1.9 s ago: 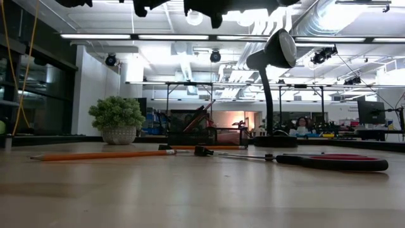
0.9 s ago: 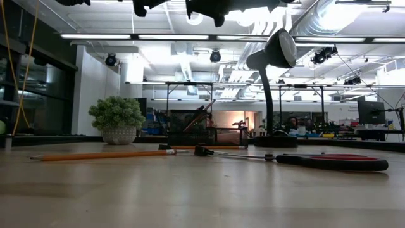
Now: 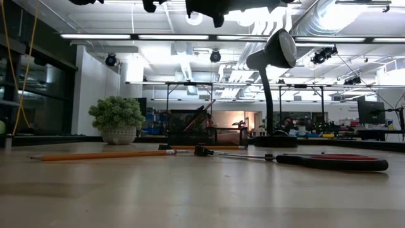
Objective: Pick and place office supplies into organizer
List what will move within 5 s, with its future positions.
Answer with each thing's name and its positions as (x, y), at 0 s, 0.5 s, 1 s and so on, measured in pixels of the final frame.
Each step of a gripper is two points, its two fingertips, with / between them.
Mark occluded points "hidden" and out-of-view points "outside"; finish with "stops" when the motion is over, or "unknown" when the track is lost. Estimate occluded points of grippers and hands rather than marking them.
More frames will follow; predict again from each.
black pen: (188, 4) (188, 5) (186, 8) (184, 10) (189, 49) (192, 77) (191, 86) (190, 96) (192, 105) (194, 112) (197, 118)
robot's left gripper: outside outside outside outside (189, 36)/(190, 36) (201, 82)/(201, 82) (197, 94)/(198, 94) (197, 94)/(198, 94) (197, 94)/(198, 94) (196, 94)/(201, 94) (195, 95)/(202, 93)
robot's right gripper: (187, 3)/(187, 4) (187, 6)/(187, 7) (187, 7)/(188, 9) (190, 17)/(191, 22) (206, 48)/(208, 51) (204, 46)/(206, 50) stops

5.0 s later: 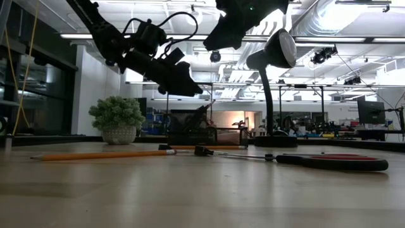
red and black scissors: (314, 161) (314, 161) (314, 161) (314, 161) (314, 161) (314, 161) (314, 161) (314, 161) (310, 161) (304, 160) (291, 129)
robot's left gripper: (195, 95)/(202, 93) (202, 72)/(206, 69) (189, 72)/(190, 68) (164, 65)/(165, 58) (127, 54)/(119, 47) (104, 30)/(91, 16) (111, 28)/(103, 17) (113, 37)/(106, 29) (111, 46)/(105, 39) stops
robot's right gripper: (204, 44)/(205, 48) (208, 48)/(209, 53) (211, 45)/(211, 51) (215, 45)/(215, 52) (243, 46)/(246, 53) (314, 45)/(310, 54) (350, 115)/(337, 114) (358, 152)/(344, 151) (344, 167)/(335, 167) (343, 172)/(339, 172) (338, 153)/(336, 154)

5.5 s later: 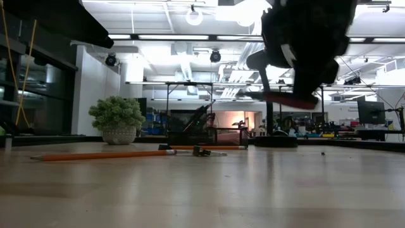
red and black scissors: (277, 98) (253, 69) (229, 40) (210, 16) (210, 15) (211, 13) (211, 12) (210, 11) (210, 10) (209, 16) (209, 23)
robot's left gripper: (112, 45)/(107, 38) (117, 36)/(112, 31) outside outside outside (210, 9)/(199, 27) (215, 21)/(204, 38) (209, 34)/(209, 35) (207, 36)/(207, 36) (208, 44)/(208, 44) (214, 40)/(214, 40)
robot's right gripper: (295, 102)/(296, 106) (228, 31)/(230, 39) (218, 5)/(219, 16) (220, 1)/(222, 13) (220, 0)/(221, 12) outside/(222, 8) outside/(221, 7) outside/(221, 8) outside/(220, 9) outside/(229, 14) (236, 2)/(237, 16)

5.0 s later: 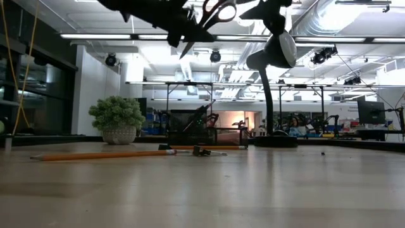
red and black scissors: (209, 23) (207, 41) (206, 60) (200, 73) (194, 84) (194, 104) (196, 111) stops
robot's left gripper: (214, 40)/(214, 40) (213, 48)/(213, 48) (220, 65)/(220, 65) (199, 82)/(199, 82) (202, 94)/(202, 94) (205, 100)/(205, 100) (204, 101)/(206, 100) (206, 95)/(208, 94) (206, 87)/(208, 86) (213, 63)/(214, 61) (216, 40)/(215, 39)
robot's right gripper: (236, 2)/(237, 16) (239, 29)/(241, 36) (240, 32)/(242, 39) (236, 28)/(239, 34) (236, 28)/(238, 34) (236, 28)/(238, 34) (235, 27)/(238, 34) (235, 26)/(237, 33) (236, 28)/(238, 34) (236, 28)/(238, 34) (247, 41)/(248, 46)

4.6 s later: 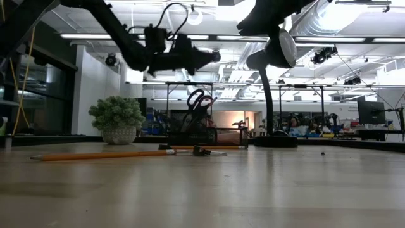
robot's left gripper: (217, 56)/(217, 55) (207, 41)/(206, 40) (177, 55)/(175, 54) (147, 79)/(145, 78) (122, 90)/(119, 90) (127, 86)/(124, 86) stops
robot's right gripper: (236, 28)/(238, 34) (249, 40)/(248, 45) (246, 42)/(245, 48) (232, 53)/(228, 58) (211, 88)/(208, 90) (216, 132)/(210, 131) (223, 139)/(215, 138) (223, 154)/(215, 152) (217, 151)/(210, 149) (222, 147)/(214, 146) (219, 156)/(211, 155)

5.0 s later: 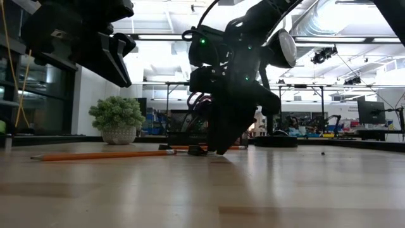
black binder clip: (199, 151) (199, 151) (193, 151) (189, 152) (186, 152) (183, 152) stops
robot's right gripper: (219, 156)/(211, 155) (217, 157)/(214, 156) (210, 157)/(206, 156) (202, 155)/(198, 153) (201, 154)/(197, 153) (197, 158)/(193, 156) (191, 152)/(187, 150) (197, 153)/(193, 151) (195, 161)/(190, 159) (205, 174)/(205, 174) (203, 167)/(203, 167)

